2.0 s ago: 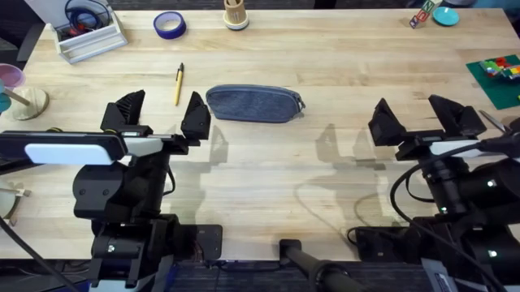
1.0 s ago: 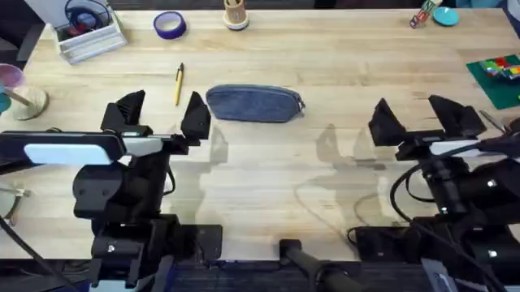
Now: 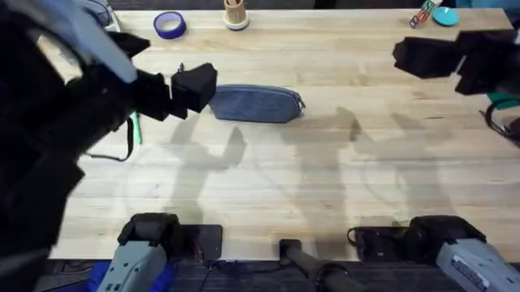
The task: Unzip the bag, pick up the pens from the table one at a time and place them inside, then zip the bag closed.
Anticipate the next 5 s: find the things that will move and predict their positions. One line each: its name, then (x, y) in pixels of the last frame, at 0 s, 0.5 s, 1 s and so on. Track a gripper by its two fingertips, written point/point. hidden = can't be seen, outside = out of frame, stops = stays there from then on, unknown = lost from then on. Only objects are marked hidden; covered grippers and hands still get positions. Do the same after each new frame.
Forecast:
robot's left gripper: (151, 43)/(204, 62) (197, 52)/(232, 86) (198, 49)/(232, 86) (188, 49)/(216, 84) (190, 50)/(212, 86) (199, 65)/(215, 97) (206, 73)/(219, 103) (218, 76)/(228, 107) (219, 84)/(225, 101) (222, 92)/(222, 92) (222, 92)/(222, 92)
robot's right gripper: (400, 46)/(449, 44) (377, 44)/(415, 45) (376, 44)/(413, 45) (376, 44)/(413, 46) (376, 44)/(413, 46) (376, 44)/(413, 46) (367, 50)/(402, 52) (361, 54)/(395, 55) (360, 54)/(395, 55) (361, 53)/(395, 56) (360, 58)/(394, 64)

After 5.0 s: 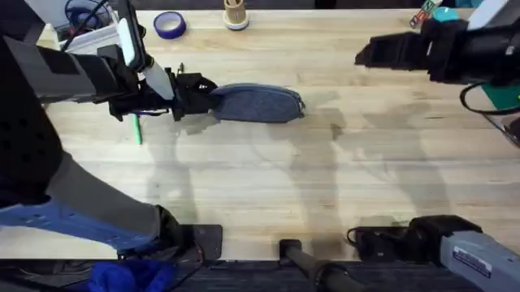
robot's right gripper: (360, 58)/(394, 64) (352, 83)/(382, 62) (358, 90)/(390, 61) (360, 93)/(374, 58) (351, 112)/(351, 73) (345, 118)/(343, 81) (345, 117)/(343, 80) (335, 111)/(333, 80) (318, 109)/(322, 85) (302, 107)/(311, 83) (297, 110)/(309, 88)

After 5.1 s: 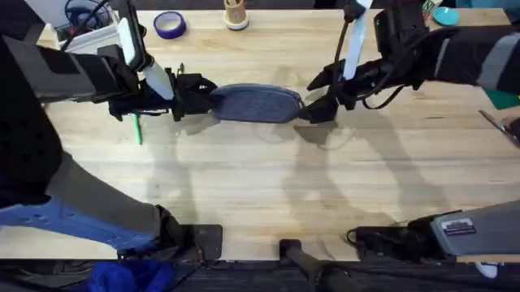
robot's right gripper: (296, 110)/(308, 88) (290, 116)/(301, 94) (290, 116)/(301, 95) (292, 110)/(299, 98) (295, 104)/(295, 104) (297, 100)/(297, 100) (301, 89)/(301, 89) (298, 86)/(298, 86) (286, 83)/(286, 83) (267, 81)/(267, 81) (249, 82)/(249, 82)

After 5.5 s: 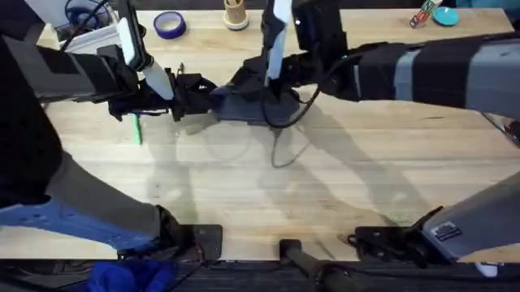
robot's left gripper: (222, 93)/(222, 93) (222, 93)/(222, 93) (222, 93)/(222, 93) (222, 93)/(222, 93) (218, 83)/(225, 103) (214, 80)/(225, 111) (204, 71)/(221, 102) (193, 90)/(219, 115) (193, 100)/(220, 124) stops
robot's right gripper: (229, 86)/(229, 86) (218, 86)/(218, 86) (218, 98)/(223, 71) (225, 89)/(237, 59) (227, 90)/(238, 62) (233, 87)/(245, 59) (235, 83)/(248, 55) (255, 78)/(271, 53) (258, 82)/(275, 61) (257, 82)/(277, 68) (248, 48)/(275, 34)

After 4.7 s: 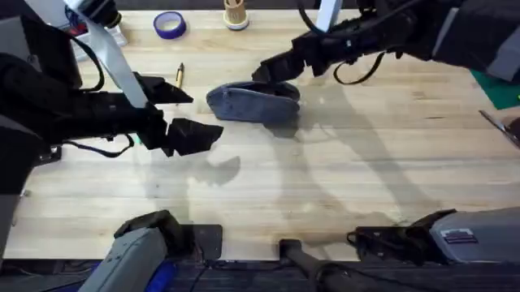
robot's left gripper: (193, 100)/(220, 124) (193, 100)/(220, 124) (193, 100)/(220, 124) (193, 101)/(220, 125) (193, 101)/(220, 125) (193, 101)/(220, 125) (193, 101)/(220, 125) (192, 102)/(220, 125) (185, 95)/(214, 118) (152, 77)/(187, 95) (144, 73)/(177, 86)
robot's right gripper: (255, 74)/(276, 62) (238, 20)/(272, 5) (230, 43)/(260, 25) (214, 35)/(245, 15) (209, 38)/(238, 19) (229, 37)/(257, 18) (238, 55)/(264, 36) (232, 54)/(257, 37) (225, 52)/(251, 35) (220, 42)/(248, 24) (220, 20)/outside

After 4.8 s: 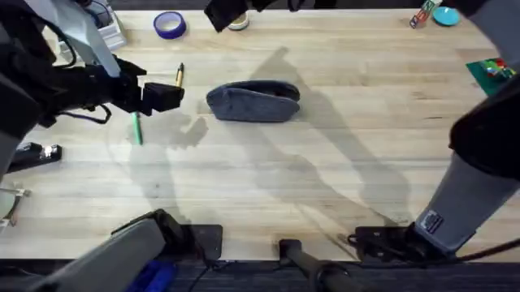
yellow pen with black cap: (179, 84) (179, 84) (179, 84) (179, 84) (179, 84) (179, 84) (182, 83) (189, 83) (196, 83) (192, 75) (198, 61)
robot's left gripper: (147, 72)/(180, 87) (136, 68)/(172, 79) (152, 75)/(185, 84) (159, 81)/(191, 89) (170, 87)/(200, 96) (170, 86)/(200, 96) (173, 90)/(197, 95) (187, 92)/(187, 92) (187, 91)/(187, 91) (186, 84)/(186, 84) (186, 68)/(186, 68)
robot's right gripper: (219, 23)/(251, 2) (220, 21)/(253, 0) (226, 3)/outside outside outside outside outside outside (245, 7)/outside (277, 41)/(315, 9) (295, 58)/(334, 23)

